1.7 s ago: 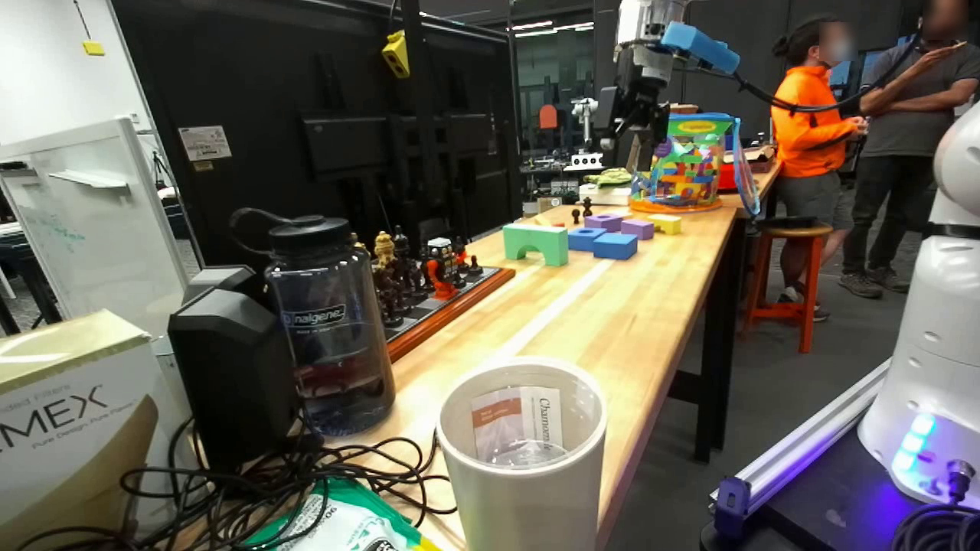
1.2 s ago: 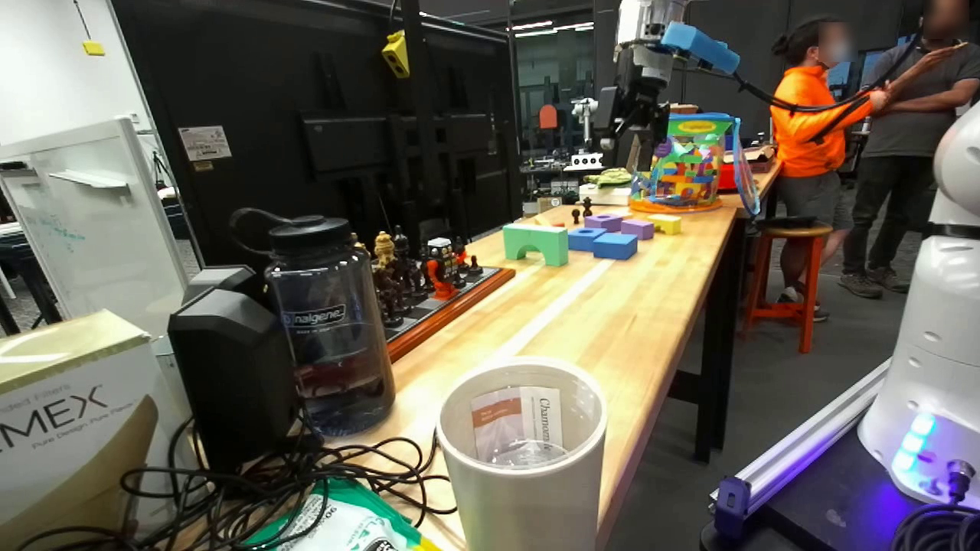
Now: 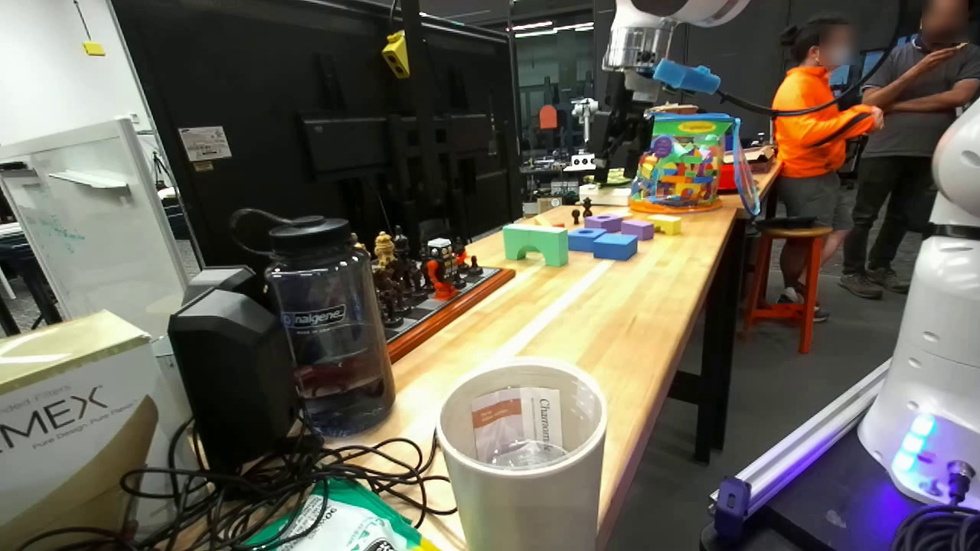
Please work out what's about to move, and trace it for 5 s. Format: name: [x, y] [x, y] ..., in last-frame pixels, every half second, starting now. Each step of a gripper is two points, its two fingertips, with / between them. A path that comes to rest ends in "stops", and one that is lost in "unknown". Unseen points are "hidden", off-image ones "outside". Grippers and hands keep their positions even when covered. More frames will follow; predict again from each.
gripper: [626, 181]/[600, 186] [610, 201]/[584, 209] [607, 207]/[582, 217] [605, 207]/[580, 217] [605, 208]/[581, 219] [599, 215]/[578, 226] [587, 224]/[568, 234] [585, 230]/[567, 240] stops

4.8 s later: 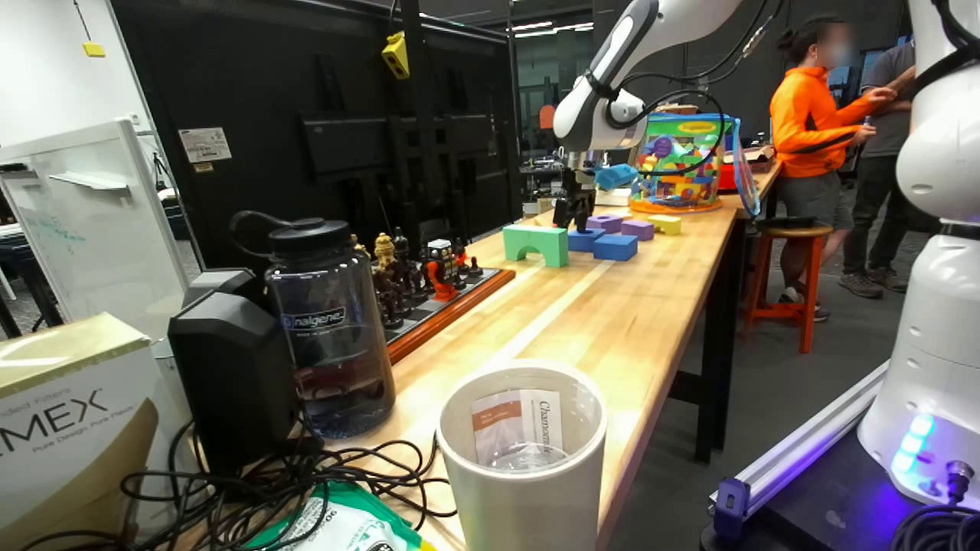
blue foam block with hole: [586, 239] [586, 239] [587, 239] [588, 240] [588, 240] [584, 224] [589, 213] [607, 218] [611, 223] stops
gripper: [580, 232]/[563, 242] [580, 233]/[563, 242] [584, 236]/[567, 246] [586, 248]/[576, 254] [583, 249]/[579, 252] [579, 232]/[574, 236] [585, 221]/[581, 225] [604, 228]/[600, 232] [610, 241]/[606, 245] stops

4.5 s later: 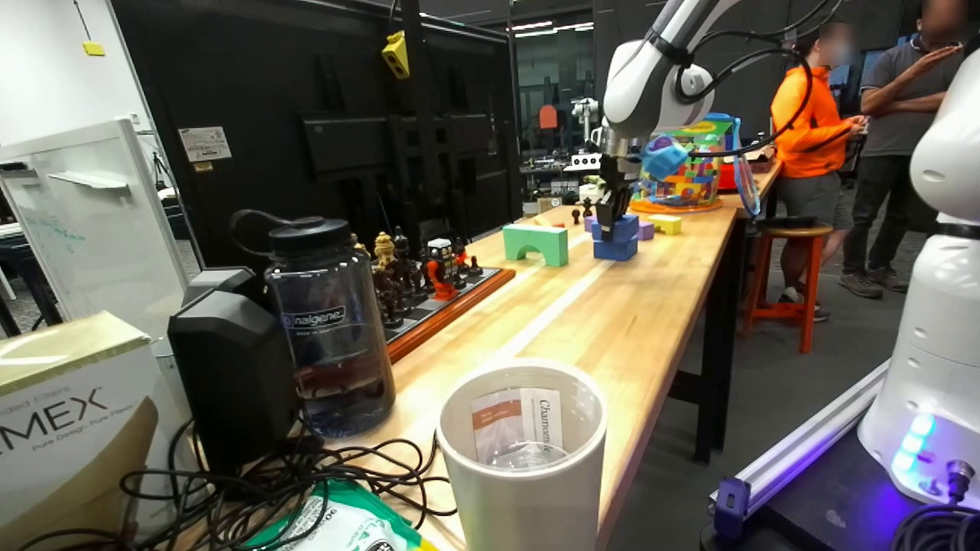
gripper: [611, 238]/[606, 242] [611, 237]/[607, 241] [614, 237]/[609, 240] [612, 235]/[608, 238] [610, 236]/[606, 239] [609, 238]/[605, 241] [612, 238]/[605, 243] [617, 232]/[602, 241] [614, 228]/[598, 238] [612, 224]/[596, 233] [612, 209]/[594, 218]

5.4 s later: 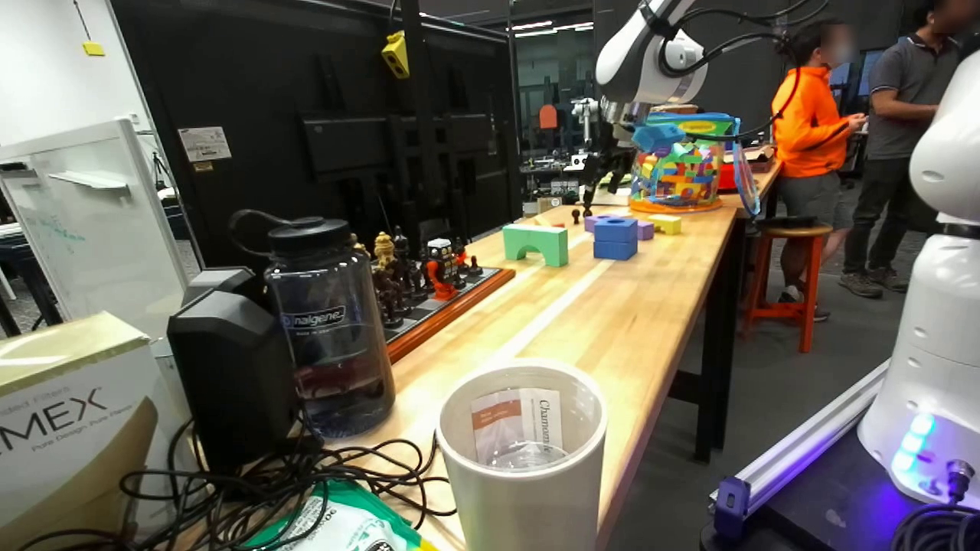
gripper: [610, 195]/[588, 202] [603, 179]/[576, 184] [598, 182]/[570, 187] [601, 196]/[574, 201] [600, 199]/[573, 204] [605, 208]/[578, 213] [612, 211]/[589, 215] [612, 214]/[592, 218] stops

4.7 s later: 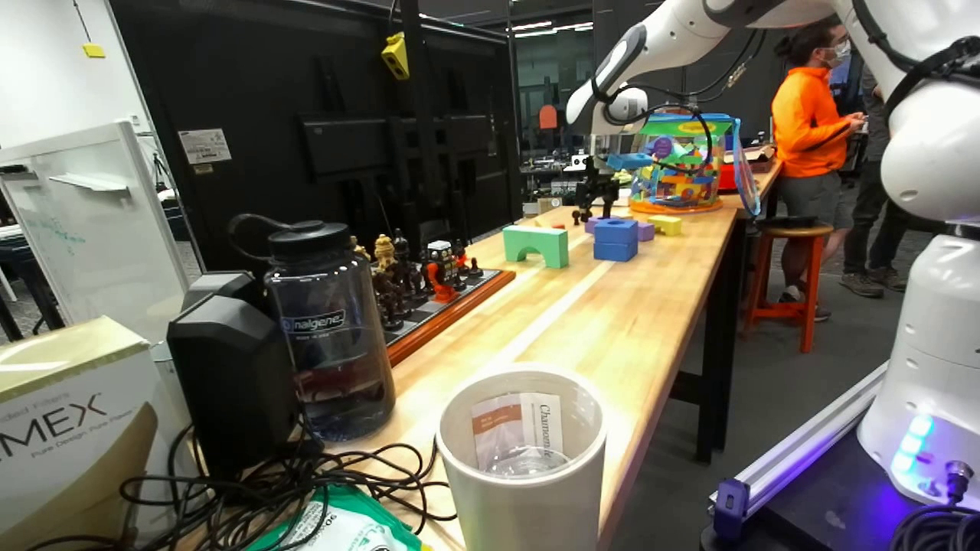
purple foam block: [603, 223] [603, 223] [602, 224] [601, 223] [604, 216] [612, 205] [619, 194] stops
gripper: [606, 217]/[586, 221] [606, 218]/[585, 222] [603, 223]/[588, 226] [598, 225]/[592, 226] [597, 214]/[591, 215] [601, 199]/[595, 201] [614, 194]/[609, 196] [633, 194]/[629, 197] [638, 190]/[636, 193] [631, 194]/[628, 197] [625, 196]/[623, 199]

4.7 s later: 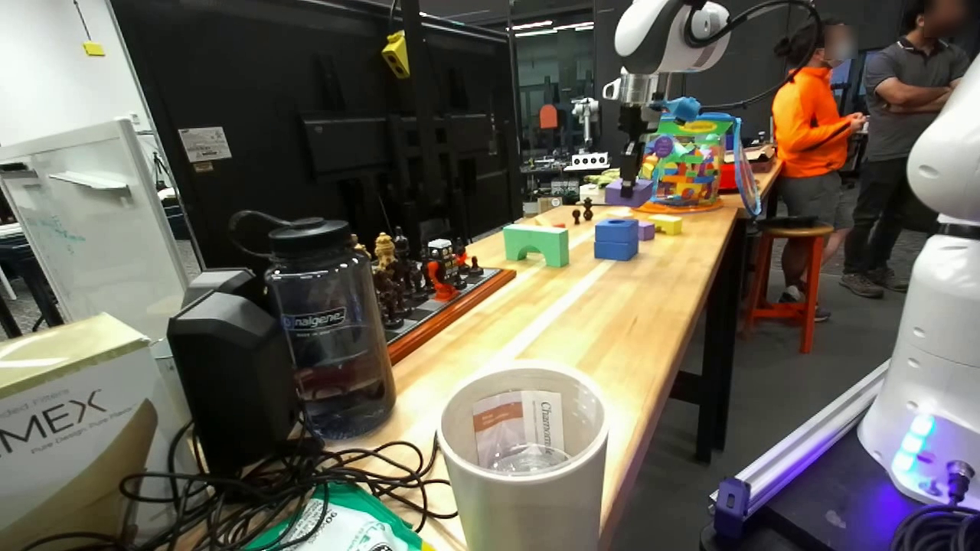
purple foam block: [628, 193] [626, 194] [623, 194] [623, 197] [623, 207] [623, 208] stops

